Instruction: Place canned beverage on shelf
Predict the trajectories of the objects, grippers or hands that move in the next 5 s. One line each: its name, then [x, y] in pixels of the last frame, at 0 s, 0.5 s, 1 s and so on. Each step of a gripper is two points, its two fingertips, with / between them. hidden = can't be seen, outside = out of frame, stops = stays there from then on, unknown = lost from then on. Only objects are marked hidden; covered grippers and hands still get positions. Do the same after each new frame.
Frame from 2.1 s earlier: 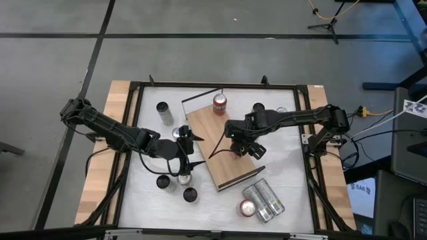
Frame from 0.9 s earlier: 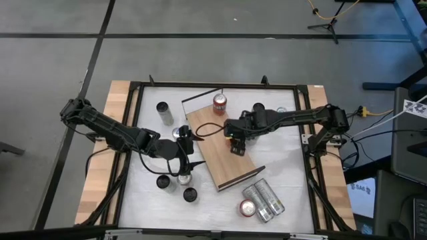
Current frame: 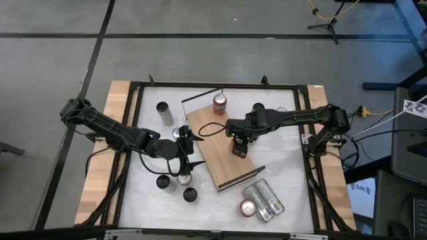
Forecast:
robot's right gripper: [237, 148]/[242, 136] [237, 147]/[242, 135] [237, 147]/[242, 135] [237, 147]/[242, 135] [237, 147]/[242, 135] [235, 150]/[242, 134] [238, 152]/[240, 137] [241, 152]/[239, 137] [245, 149]/[239, 135] [248, 141]/[237, 130] [245, 141]/[234, 129]

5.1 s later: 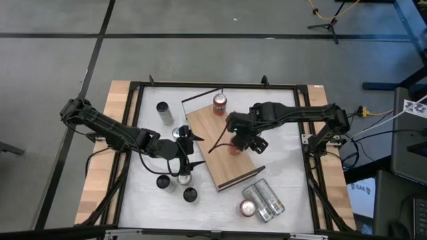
robot's right gripper: [245, 145]/[233, 133] [245, 151]/[232, 139] [243, 151]/[230, 140] [243, 151]/[231, 140] [243, 152]/[230, 141] [242, 153]/[230, 141] [243, 151]/[230, 139] [242, 149]/[231, 139] [239, 150]/[233, 137] [233, 149]/[235, 135] [232, 149]/[233, 136]

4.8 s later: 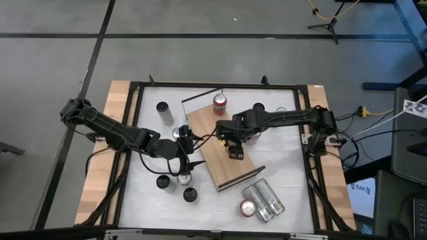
robot's left gripper: [204, 141]/[206, 161] [204, 141]/[206, 161] [204, 141]/[206, 161] [206, 140]/[207, 161] [214, 129]/[217, 150] [229, 121]/[232, 141] [243, 129]/[246, 147] [234, 133]/[238, 150] [232, 134]/[236, 150] [233, 136]/[236, 148] [231, 131]/[234, 143]
robot's right gripper: [232, 149]/[233, 136] [232, 149]/[233, 136] [232, 150]/[234, 135] [230, 148]/[232, 130] [243, 135]/[246, 115] [255, 135]/[258, 116] [265, 136]/[268, 118] stops

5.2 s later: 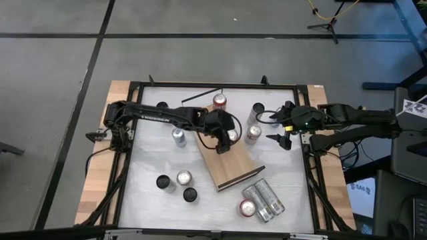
red soda can: [230, 138] [226, 129] [221, 130] [219, 131] [218, 133] [218, 133] [218, 132] [218, 131] [217, 129] stops
robot's left gripper: [229, 128]/[232, 139] [225, 119]/[228, 131] [222, 120]/[225, 130] [224, 118]/[227, 128] [223, 118]/[227, 128] [222, 118]/[226, 129] [219, 117]/[225, 132] [217, 118]/[222, 133] [213, 122]/[219, 137] stops

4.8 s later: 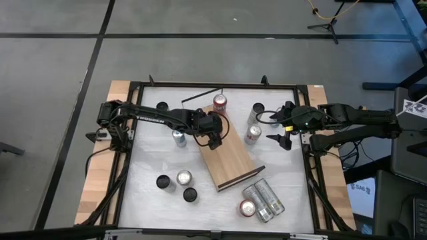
red soda can: [215, 125] [218, 129] [224, 141] [221, 151] [217, 154] [218, 151] [219, 149] [220, 147] [221, 146] [223, 144] [224, 143]
robot's left gripper: [211, 123]/[219, 136] [214, 124]/[219, 135] [224, 133]/[225, 145] [224, 144]/[220, 155] [222, 148]/[214, 159] [223, 142]/[215, 154] [224, 140]/[216, 153] [224, 139]/[217, 152] [227, 134]/[219, 150] [234, 128]/[230, 147] [235, 138]/[231, 157]

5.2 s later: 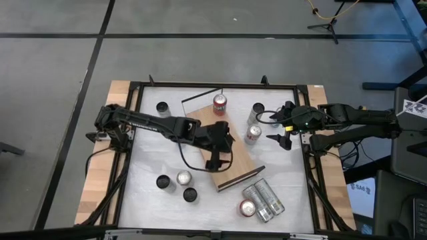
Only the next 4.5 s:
red soda can: [224, 143] [224, 143] [224, 143] [224, 143] [223, 143] [223, 143] [223, 135] [220, 127] [212, 121] [206, 116]
robot's left gripper: [234, 140]/[231, 160] [225, 129]/[234, 145] [221, 131]/[231, 146] [218, 131]/[229, 145] [220, 131]/[229, 144] [221, 132]/[228, 143] [221, 124]/[227, 135] [221, 118]/[225, 129] [210, 111]/[214, 122] [209, 107]/[212, 118]

